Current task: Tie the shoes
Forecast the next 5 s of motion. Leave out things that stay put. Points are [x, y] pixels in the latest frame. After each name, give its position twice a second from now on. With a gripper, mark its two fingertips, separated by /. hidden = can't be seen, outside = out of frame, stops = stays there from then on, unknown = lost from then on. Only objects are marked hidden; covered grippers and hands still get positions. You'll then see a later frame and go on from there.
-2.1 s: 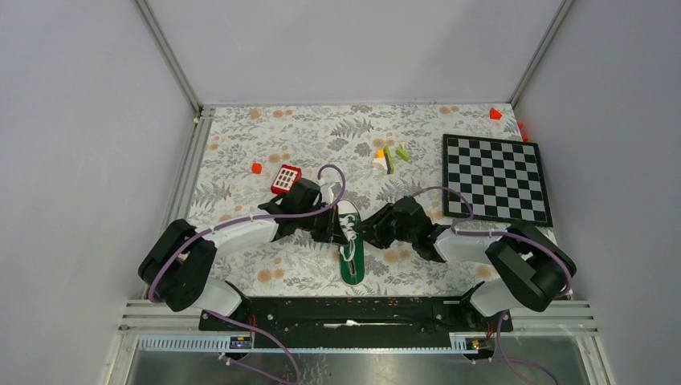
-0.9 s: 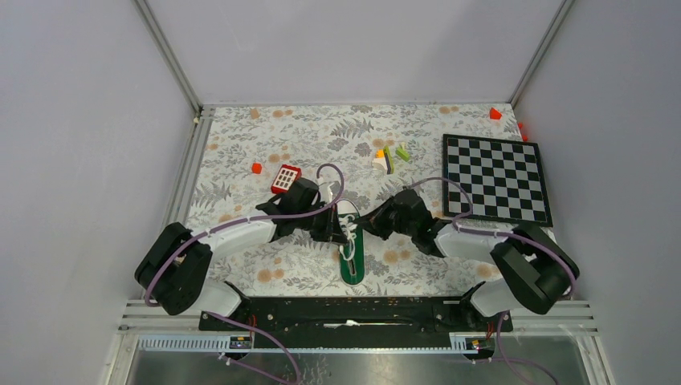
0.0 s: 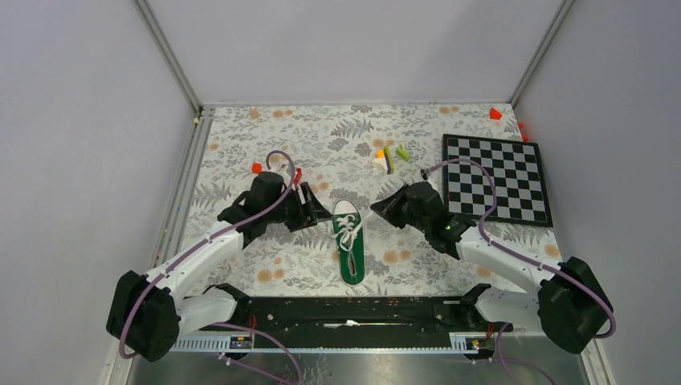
robot's left gripper: [317, 223]/[331, 216] [317, 237]/[326, 222] [329, 243]/[335, 228] [328, 233]/[328, 232] [314, 235]/[314, 235] [304, 236]/[304, 236] [306, 226]/[306, 226] [310, 215]/[311, 215] [316, 204]/[317, 204] [326, 216]/[326, 216] [348, 238]/[348, 238]
robot's right gripper: [373, 206]/[373, 206] [375, 211]/[375, 211] [378, 214]/[378, 214] [389, 211]/[389, 211] [403, 210]/[403, 210] [418, 194]/[418, 194] [436, 193]/[436, 193] [440, 200]/[440, 200] [440, 199]/[440, 199] [416, 182]/[416, 182] [351, 175]/[351, 175]

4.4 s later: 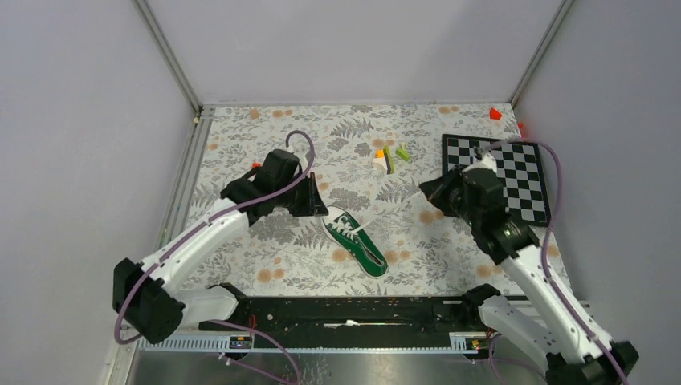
robot's left gripper: [327, 212]/[327, 212] [344, 237]/[344, 237] [360, 239]/[379, 243] [317, 223]/[339, 230] [331, 211]/[352, 223] [342, 203]/[362, 215] [360, 204]/[360, 205] [344, 210]/[344, 210] [340, 213]/[341, 213] [335, 211]/[336, 211] [323, 219]/[323, 219]
robot's right gripper: [422, 185]/[422, 185] [355, 172]/[355, 172] [347, 187]/[347, 187] [347, 192]/[347, 192] [348, 192]/[348, 192] [348, 194]/[348, 194] [344, 191]/[354, 193] [386, 191]/[398, 188] [364, 258]/[378, 249] [372, 245]/[372, 245] [395, 211]/[395, 211]

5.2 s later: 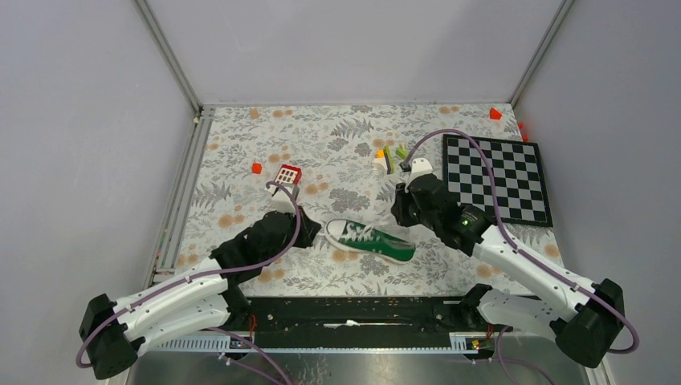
green sneaker with white laces: [369, 240] [368, 241] [363, 246] [358, 250] [356, 251] [358, 252] [370, 254] [380, 245] [376, 240] stops
robot's right gripper: [392, 209]/[396, 208] [387, 216]/[404, 215] [404, 230]/[410, 231] [376, 275]/[378, 275] [372, 265]/[384, 260] [378, 261]/[378, 261] [406, 222]/[406, 222] [415, 219]/[418, 218] [417, 221]/[440, 219] [401, 205]/[423, 202] [406, 204]/[406, 204]

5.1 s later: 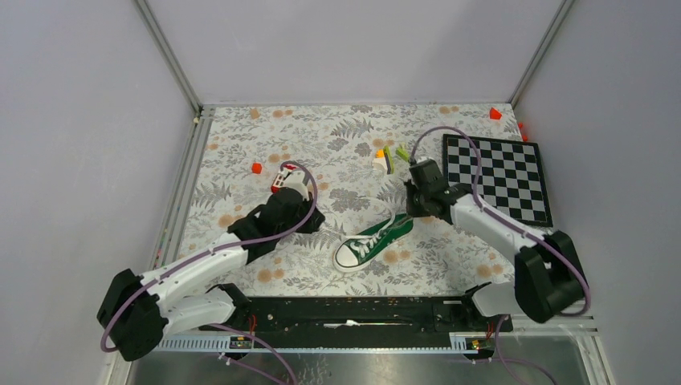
green sneaker with white laces: [373, 241] [363, 254] [354, 260] [350, 263] [353, 261] [360, 256] stops
robot's left gripper: [322, 217]/[323, 217] [338, 182]/[338, 182] [340, 178]/[341, 178] [312, 238]/[312, 238] [321, 251]/[321, 251] [342, 231]/[342, 231] [328, 208]/[328, 208] [300, 228]/[301, 228] [289, 227]/[289, 227] [288, 238]/[288, 238] [292, 242]/[293, 242]
robot's right gripper: [409, 211]/[409, 211] [402, 255]/[402, 255] [375, 284]/[375, 284] [367, 233]/[387, 231] [364, 230]/[373, 227] [393, 227]/[393, 227] [425, 218]/[425, 218] [432, 217]/[432, 217] [440, 222]/[440, 222] [439, 246]/[439, 246] [438, 250]/[438, 250]

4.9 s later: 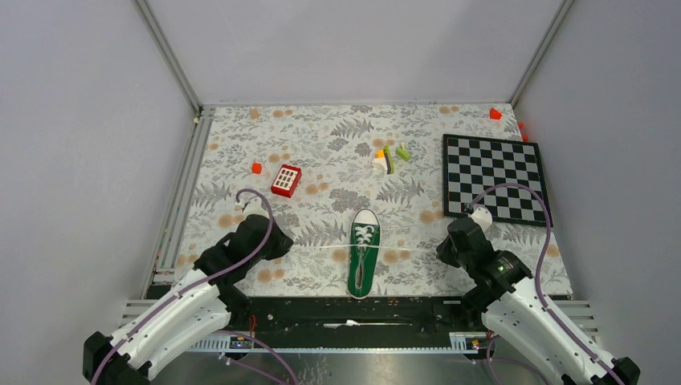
robot's left gripper: [291, 241]/[291, 241] [288, 248]/[305, 243] [296, 233]/[316, 232] [331, 241]/[346, 250] [336, 243]/[350, 253] [345, 245]/[346, 245] [352, 239]/[352, 239] [351, 244]/[351, 244] [346, 237]/[346, 237] stops
robot's right gripper: [438, 248]/[438, 248] [425, 252]/[436, 256] [414, 237]/[430, 240] [401, 234]/[416, 236] [402, 233]/[417, 234] [403, 233]/[419, 234] [383, 249]/[396, 243] [375, 250]/[384, 244] [359, 239]/[367, 229] [349, 240]/[355, 230] [351, 234]/[351, 234]

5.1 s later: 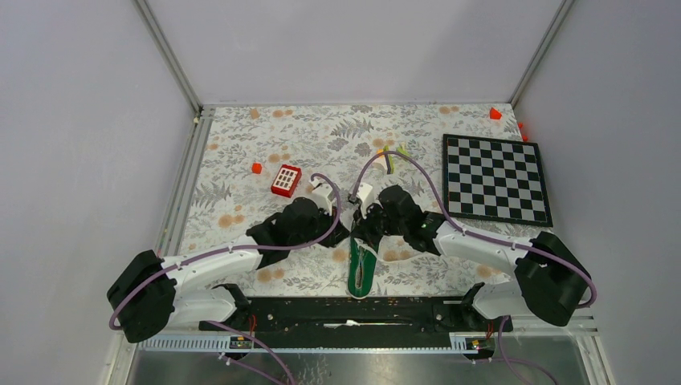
robot's left gripper: [349, 232]/[349, 232] [332, 228]/[349, 237] [341, 232]/[355, 243] [354, 232]/[354, 232] [353, 228]/[354, 228] [352, 229]/[352, 229] [345, 235]/[345, 235] [357, 243]/[358, 243] [344, 226]/[354, 235] [353, 230]/[359, 234] [356, 235]/[357, 235]
robot's right gripper: [351, 234]/[351, 234] [361, 234]/[361, 234] [360, 233]/[360, 233] [360, 235]/[363, 233] [356, 229]/[362, 221] [355, 229]/[356, 227] [356, 227]/[356, 227] [361, 230]/[361, 230] stops

